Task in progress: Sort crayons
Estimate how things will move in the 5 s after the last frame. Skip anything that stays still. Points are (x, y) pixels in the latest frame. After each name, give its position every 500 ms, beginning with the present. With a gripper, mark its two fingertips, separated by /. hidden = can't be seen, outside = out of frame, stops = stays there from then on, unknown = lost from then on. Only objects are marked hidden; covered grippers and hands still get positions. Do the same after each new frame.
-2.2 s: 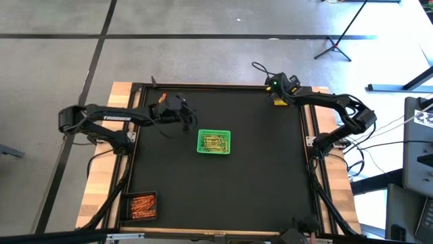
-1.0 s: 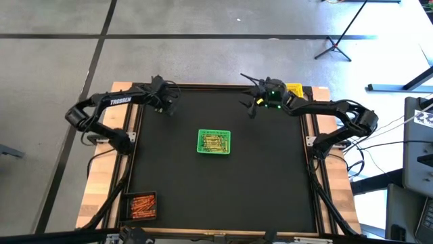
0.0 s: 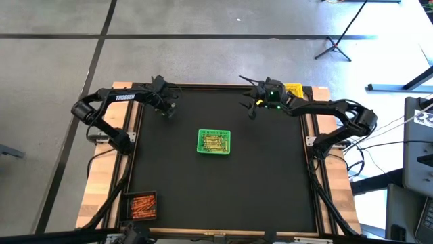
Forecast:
yellow crayon: (172, 104) (172, 104) (173, 104) (173, 104) (177, 103) (190, 109) (210, 129) (213, 140) stops
yellow crayon: hidden hidden hidden (175, 111) (181, 111) (184, 111) (185, 110) (185, 110) hidden (185, 110) (185, 110)
left gripper: (172, 110)/(168, 104) (172, 109)/(169, 104) (171, 108)/(168, 104) (173, 107)/(170, 104) (176, 105)/(175, 103) (188, 112)/(187, 109) (207, 131)/(207, 129) (210, 142)/(212, 137) (191, 118)/(191, 112) (188, 114)/(185, 108) (187, 113)/(183, 110)
right gripper: (239, 103)/(242, 94) (238, 106)/(242, 97) (236, 106)/(239, 98) (236, 106)/(239, 98) (238, 107)/(240, 99) (237, 110)/(239, 101) stops

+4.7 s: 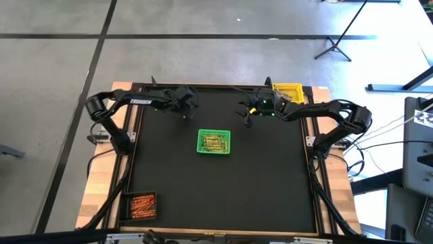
yellow crayon: (185, 110) (185, 110) hidden hidden (212, 134) (214, 140) stops
left gripper: (187, 115)/(183, 109) (186, 113)/(183, 110) (190, 113)/(188, 111) (199, 121)/(198, 119) (209, 136)/(210, 133) (208, 138)/(210, 132) (191, 119)/(190, 112) (173, 106)/(168, 101) (166, 104)/(161, 100) stops

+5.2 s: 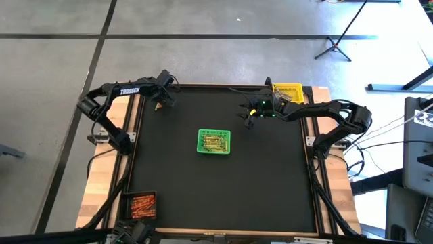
orange crayon: (162, 100) (162, 101) (168, 103) (174, 104) (180, 106) (167, 145) (154, 185) (137, 207) (133, 206) stops
left gripper: (164, 103)/(160, 100) (164, 102)/(161, 100) (169, 104)/(166, 102) (174, 106)/(172, 104) (179, 108)/(177, 106) (165, 148)/(164, 145) (150, 187)/(151, 185) (134, 209)/(140, 207) (145, 193)/(150, 189) (171, 143)/(172, 136) (172, 107)/(168, 102)

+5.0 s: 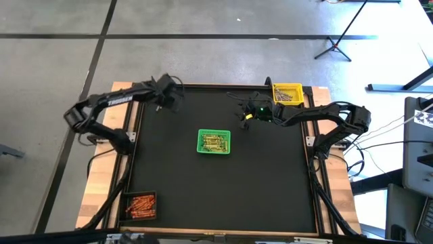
orange crayon: (163, 101) (163, 101) (163, 101) (163, 101) (164, 102) (167, 105) (178, 117) (171, 145) (154, 182) (141, 208) (140, 208)
left gripper: (172, 105)/(168, 100) (167, 101)/(162, 97) (166, 101)/(161, 98) (166, 102)/(162, 99) (166, 103)/(162, 101) (168, 107)/(166, 105) (176, 120)/(175, 118) (167, 149)/(168, 146) (149, 185)/(153, 182) (142, 202)/(147, 199) (163, 170)/(166, 165)
right gripper: (234, 114)/(237, 104) (235, 115)/(238, 106) (235, 115)/(238, 106) (234, 117)/(237, 107) (233, 120)/(237, 111) stops

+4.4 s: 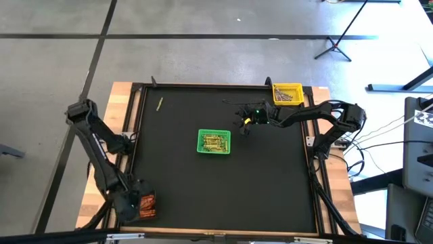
yellow crayon: (160, 104) (160, 104) (160, 104) (160, 104) (160, 104) (160, 104) (167, 109) (186, 122) (205, 135) (214, 140) (214, 142)
left gripper: (136, 211)/(142, 208) (157, 179)/(161, 174) (178, 146)/(180, 140) (170, 120)/(168, 114) (164, 105)/(159, 100) (162, 105)/(158, 102) (169, 110)/(167, 107) (186, 123)/(185, 120) (203, 137)/(204, 133) (204, 139)/(205, 135) (194, 132)/(194, 129)
right gripper: (233, 123)/(235, 113) (233, 122)/(235, 112) (233, 121)/(235, 111) (233, 121)/(235, 111) (233, 121)/(235, 111) (233, 121)/(235, 112) (233, 122)/(234, 113) (232, 125)/(232, 116) (232, 128)/(231, 118) (235, 126)/(234, 119) (241, 121)/(242, 119)

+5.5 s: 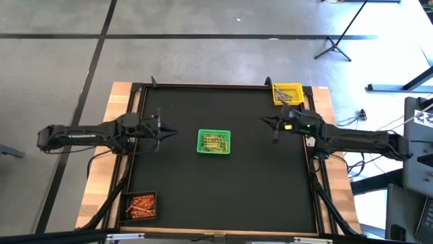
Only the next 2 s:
right gripper: (259, 118)/(260, 117) (268, 118)/(269, 116) (270, 127)/(271, 125) (270, 133)/(270, 132) (269, 133)/(269, 131)

